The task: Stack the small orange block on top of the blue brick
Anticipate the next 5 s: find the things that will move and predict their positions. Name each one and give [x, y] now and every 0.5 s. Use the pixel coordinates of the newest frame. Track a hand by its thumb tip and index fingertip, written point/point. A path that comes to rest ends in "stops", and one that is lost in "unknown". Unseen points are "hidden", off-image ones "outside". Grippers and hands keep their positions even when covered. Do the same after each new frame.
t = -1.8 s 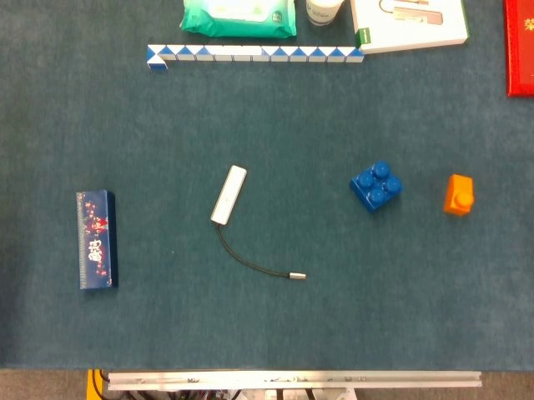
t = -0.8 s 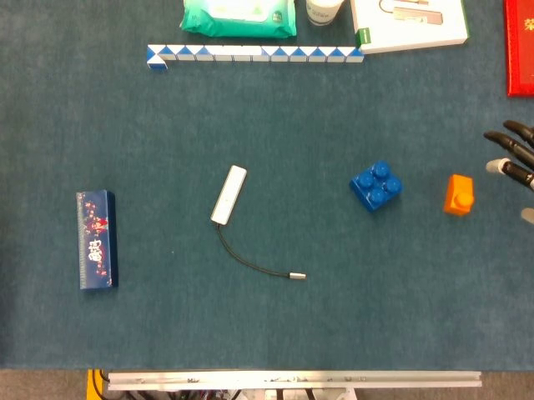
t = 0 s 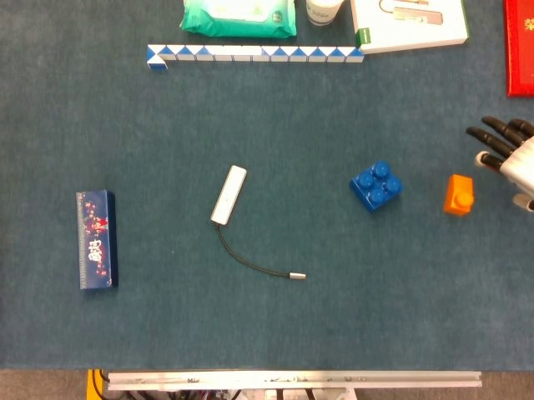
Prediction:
small orange block: [459, 195] [459, 195] [459, 195] [458, 195] [456, 196] [457, 195] [454, 192] [429, 176] [402, 160] [387, 158] [376, 163]
right robot hand: [516, 199]/[478, 162] [500, 201]/[462, 167] [489, 201]/[450, 171] [477, 203]/[439, 177] [468, 204]/[435, 182] [468, 204]/[444, 185] [464, 203]/[443, 183] [442, 187]/[422, 164] [415, 172]/[397, 149] [398, 170]/[382, 146] [387, 175]/[373, 150]

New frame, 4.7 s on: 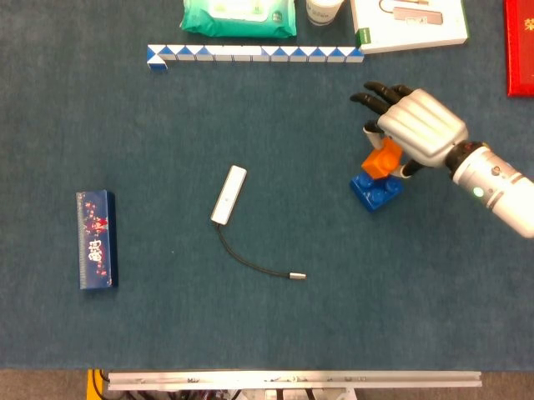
small orange block: [383, 158] [374, 164] [376, 164] [378, 166] [376, 167] [374, 169] [378, 170] [380, 172] [381, 173] stops
right robot hand: [394, 171]/[379, 147] [385, 176]/[371, 152] [385, 174]/[372, 152] [387, 175]/[374, 154] [383, 177]/[370, 155] [381, 179]/[369, 157] [386, 178]/[373, 157] [388, 180]/[374, 159] [392, 178]/[374, 152] [409, 166]/[374, 117] [455, 164]/[421, 96]

